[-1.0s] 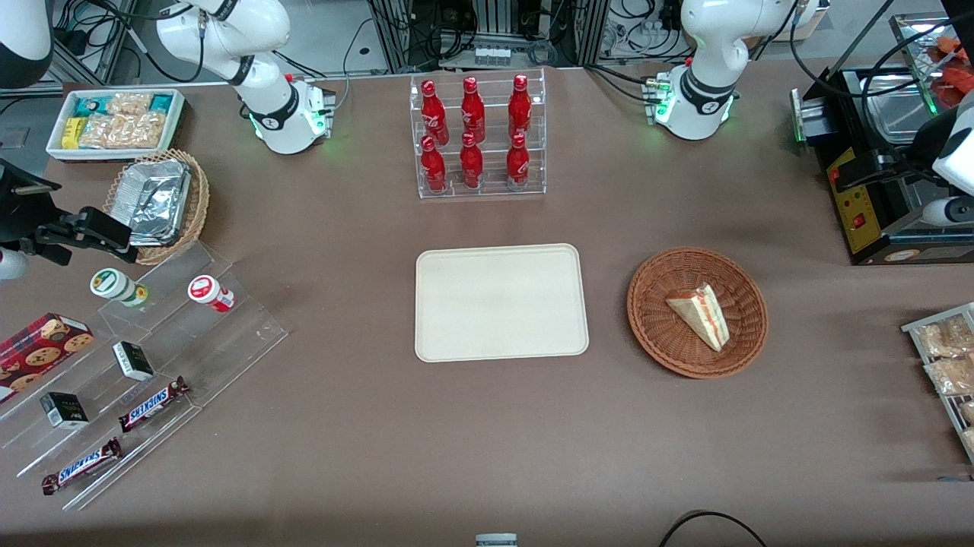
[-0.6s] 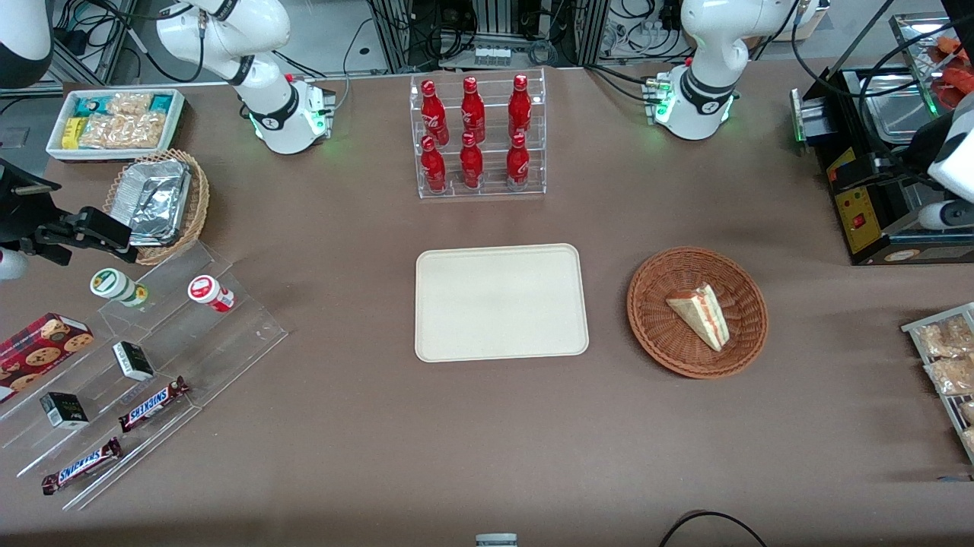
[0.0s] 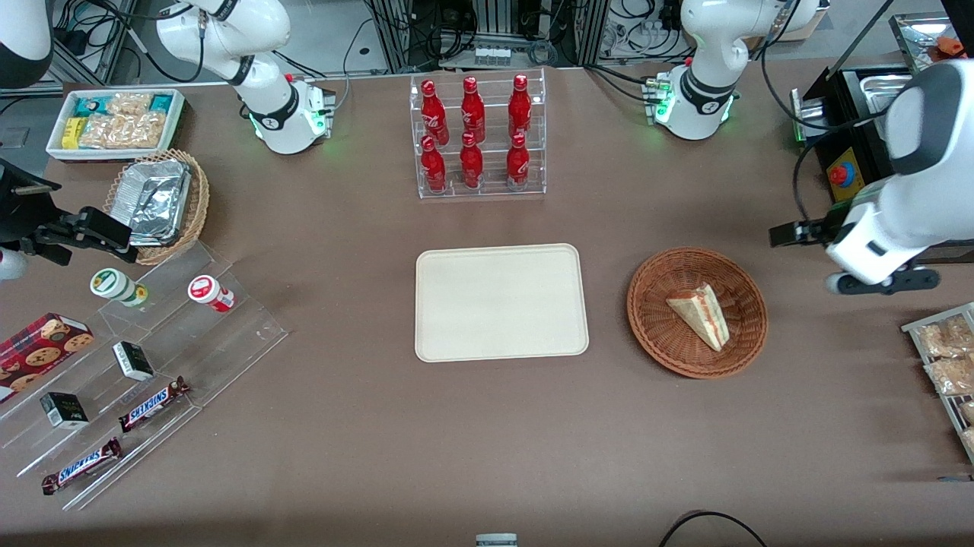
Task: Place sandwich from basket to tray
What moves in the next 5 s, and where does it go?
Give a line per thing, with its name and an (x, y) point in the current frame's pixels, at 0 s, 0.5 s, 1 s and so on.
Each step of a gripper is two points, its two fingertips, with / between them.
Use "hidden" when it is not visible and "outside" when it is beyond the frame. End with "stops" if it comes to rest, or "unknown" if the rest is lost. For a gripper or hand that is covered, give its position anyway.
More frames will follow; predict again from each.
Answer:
gripper: (777, 240)/(831, 235) (725, 268)/(773, 262) (705, 290)/(746, 274) (700, 302)/(727, 272) (693, 307)/(715, 275) (689, 315)/(710, 285) (693, 308)/(701, 296) (713, 290)/(717, 284) (661, 283)/(667, 280) (581, 291)/(587, 288) (523, 289)/(529, 287)

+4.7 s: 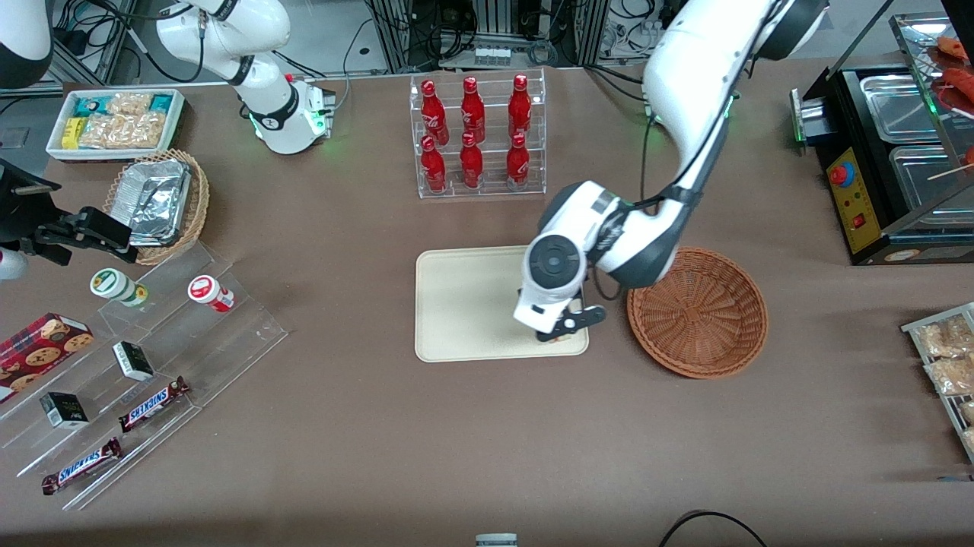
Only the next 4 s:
gripper: (552, 291)/(558, 289) (515, 288)/(521, 285) (504, 290)/(509, 288) (494, 295)/(509, 288) (480, 298)/(519, 281) (506, 279)/(552, 263) (602, 275)/(653, 260) (707, 252)/(762, 246) (750, 219)/(807, 213)

